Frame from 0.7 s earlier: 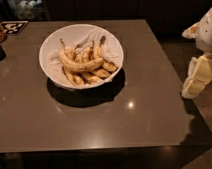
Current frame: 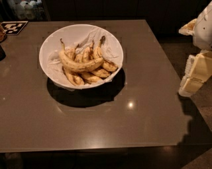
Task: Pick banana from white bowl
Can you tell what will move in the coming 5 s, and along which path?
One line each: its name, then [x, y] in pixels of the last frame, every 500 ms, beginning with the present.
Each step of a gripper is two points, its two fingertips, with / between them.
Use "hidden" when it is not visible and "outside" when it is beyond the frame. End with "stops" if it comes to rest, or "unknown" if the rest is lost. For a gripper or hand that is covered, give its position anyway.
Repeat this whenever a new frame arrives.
white gripper with yellow fingers: [184, 94]/[180, 31] [167, 88]/[166, 29] [153, 84]/[155, 27] [138, 82]/[142, 25] [126, 79]/[130, 25] [116, 77]/[120, 25] [107, 74]/[109, 25] [102, 73]/[102, 27] [97, 73]/[97, 30] [92, 75]/[91, 34] [88, 76]/[86, 37]

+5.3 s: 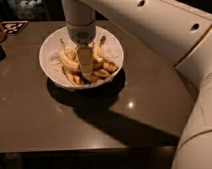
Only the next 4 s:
spotted yellow banana: [78, 65] [78, 65] [78, 65] [78, 65] [78, 65] [78, 63] [81, 60] [86, 58] [90, 61]
white gripper with yellow fingers: [87, 75]/[83, 38] [86, 75]/[82, 40] [86, 76]/[81, 43] [86, 77]/[82, 49] [85, 73]/[83, 61] [86, 72]/[85, 63] [90, 70]/[90, 60] [96, 70]/[97, 57] [102, 75]/[100, 55]

